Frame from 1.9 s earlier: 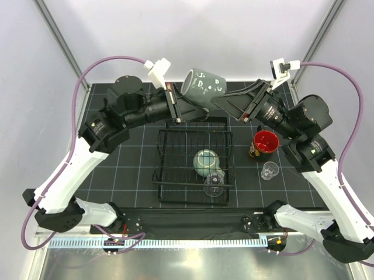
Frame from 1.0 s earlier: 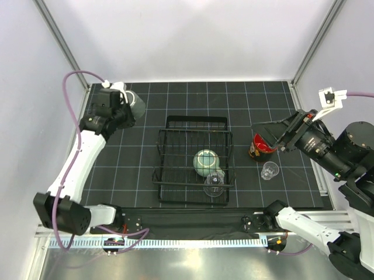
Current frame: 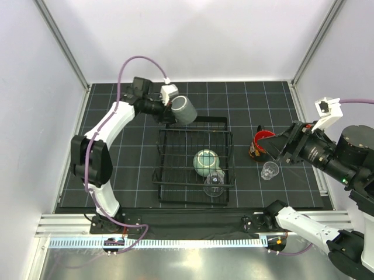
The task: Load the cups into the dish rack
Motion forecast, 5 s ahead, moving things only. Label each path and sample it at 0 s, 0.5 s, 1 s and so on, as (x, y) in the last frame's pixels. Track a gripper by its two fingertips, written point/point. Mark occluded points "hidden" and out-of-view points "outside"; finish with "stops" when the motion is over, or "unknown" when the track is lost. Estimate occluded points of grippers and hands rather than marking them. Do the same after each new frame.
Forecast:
grey mug with white lettering: (183, 110) (192, 129) (189, 138) (187, 138) (186, 137) (186, 136) (186, 136) (186, 136) (189, 143) (186, 153) (183, 162)
robot's left gripper: (175, 121)/(175, 122) (183, 139)/(184, 140) (177, 145)/(178, 146) (175, 142)/(178, 146) (172, 136)/(175, 142) (169, 131)/(170, 133) (180, 110)/(180, 110) (191, 121)/(191, 121) (192, 134)/(192, 134) (186, 143)/(186, 143) (178, 154)/(178, 154)
robot's right gripper: (257, 139)/(272, 138) (253, 146)/(268, 145) (254, 147)/(269, 146) (253, 147)/(268, 146) (252, 147)/(267, 147) (251, 147)/(266, 147) (252, 146)/(266, 147) (250, 145)/(264, 146) (251, 146)/(265, 147) (251, 146)/(265, 147) (244, 144)/(259, 146)

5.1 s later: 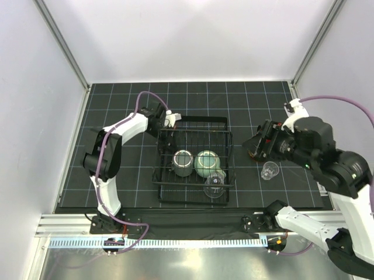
black skull mug with red interior: (264, 145) (264, 145) (264, 145) (264, 145) (264, 145) (264, 145) (264, 145) (264, 145) (258, 139) (258, 117) (232, 99)
robot's left gripper: (178, 154)/(178, 154) (165, 139)/(166, 139) (140, 124)/(147, 121) (140, 134)/(148, 132) (136, 135)/(146, 132) (138, 134)/(147, 131) (138, 134)/(148, 132) (136, 132)/(146, 129) (137, 132)/(147, 130) (143, 125)/(150, 119) (158, 98)/(157, 88)
robot's right gripper: (244, 144)/(259, 146) (251, 139)/(268, 145) (260, 155)/(276, 162) (257, 163)/(271, 167) (257, 167)/(267, 169) (258, 166)/(269, 169) (275, 134)/(290, 141) (271, 141)/(282, 145) (273, 141)/(273, 142) (272, 121)/(273, 121) (247, 86)/(247, 86)

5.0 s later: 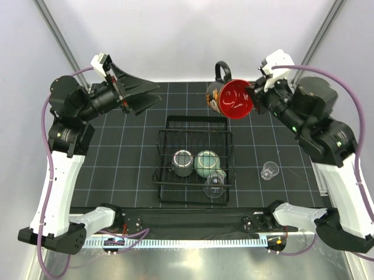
black skull mug with red interior: (229, 97) (224, 115) (229, 124) (234, 132) (235, 132) (233, 126) (240, 118) (277, 111) (258, 138) (249, 144) (252, 144)
robot's left gripper: (159, 96)/(158, 84) (179, 101)/(174, 83) (198, 108)/(196, 94) (209, 122)/(208, 105) (216, 122)/(215, 107) (216, 114)/(214, 97) (210, 117)/(206, 87) (193, 112)/(193, 87) (173, 131)/(178, 111) (165, 136)/(170, 117) (168, 138)/(174, 119)
robot's right gripper: (248, 86)/(248, 86) (236, 100)/(236, 99) (240, 104)/(240, 103) (247, 115)/(247, 115) (245, 114)/(245, 113) (242, 108)/(242, 108) (252, 104)/(253, 103) (296, 103)/(297, 103) (266, 135)/(266, 135) (256, 135)/(257, 134) (258, 129)/(279, 124)

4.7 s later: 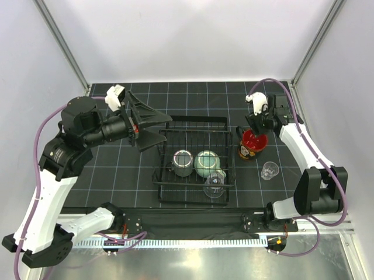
black skull mug with red interior: (252, 144) (251, 144) (251, 144) (251, 144) (252, 143) (257, 106) (246, 90) (243, 97) (242, 100) (237, 99) (233, 100)
robot's left gripper: (166, 137)/(171, 118) (170, 138)/(175, 118) (170, 136)/(174, 116) (169, 135)/(173, 114) (168, 133)/(171, 112) (171, 125)/(172, 104) (201, 124)/(202, 99) (220, 121)/(221, 99) (231, 121)/(232, 104) (235, 121)/(237, 110) (234, 121)/(234, 118)
robot's right gripper: (253, 132)/(264, 126) (261, 124)/(283, 128) (261, 134)/(275, 143) (259, 149)/(269, 156) (263, 151)/(264, 151) (273, 112)/(274, 113) (260, 75)/(261, 74) (255, 82)/(256, 81) (252, 85)/(253, 84) (247, 86)/(248, 85) (244, 85)/(245, 84)

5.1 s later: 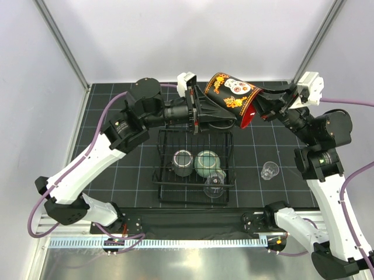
black skull mug with red interior: (232, 100) (231, 100) (220, 97) (189, 96) (145, 100) (148, 104) (171, 111) (188, 125) (191, 129) stops
robot's left gripper: (233, 122)/(235, 116) (232, 121)/(232, 119) (224, 122)/(225, 120) (193, 124)/(195, 124) (134, 113)/(136, 113) (144, 124)/(146, 124) (161, 127)/(163, 128) (178, 135)/(179, 137) (178, 139)/(179, 140) (179, 135)/(183, 140) (177, 133)/(184, 142)
robot's right gripper: (244, 86)/(245, 85) (244, 86)/(245, 85) (242, 91)/(249, 82) (251, 97)/(263, 88) (270, 125)/(283, 117) (277, 142)/(290, 135) (278, 147)/(291, 141) (278, 149)/(291, 143) (280, 154)/(293, 147) (277, 155)/(289, 149) (276, 154)/(289, 148)

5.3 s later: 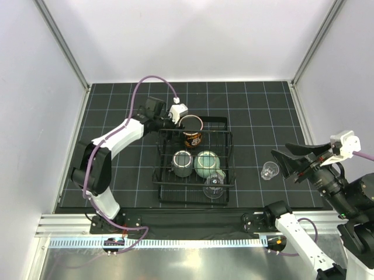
grey mug with white lettering: (182, 163) (182, 163) (182, 163) (182, 163) (182, 163) (181, 167) (180, 171) (179, 179) stops
black skull mug with red interior: (191, 131) (191, 131) (191, 131) (191, 131) (191, 131) (190, 138) (190, 146) (187, 154) stops
robot's left gripper: (175, 133)/(183, 142) (159, 129)/(168, 136) (163, 102)/(164, 102) (187, 97)/(187, 97) (196, 111)/(196, 111) (198, 125)/(198, 125) (191, 137)/(191, 137) (187, 145)/(187, 145) (162, 117)/(167, 114) (145, 118)/(154, 114) (137, 123)/(154, 114)
robot's right gripper: (273, 148)/(285, 142) (265, 140)/(277, 134) (263, 137)/(275, 131) (267, 137)/(279, 133) (268, 138)/(280, 134) (269, 140)/(281, 136) (269, 141)/(281, 137) (265, 140)/(278, 137) (262, 142)/(277, 145) (261, 161)/(275, 167) (260, 165)/(271, 169)

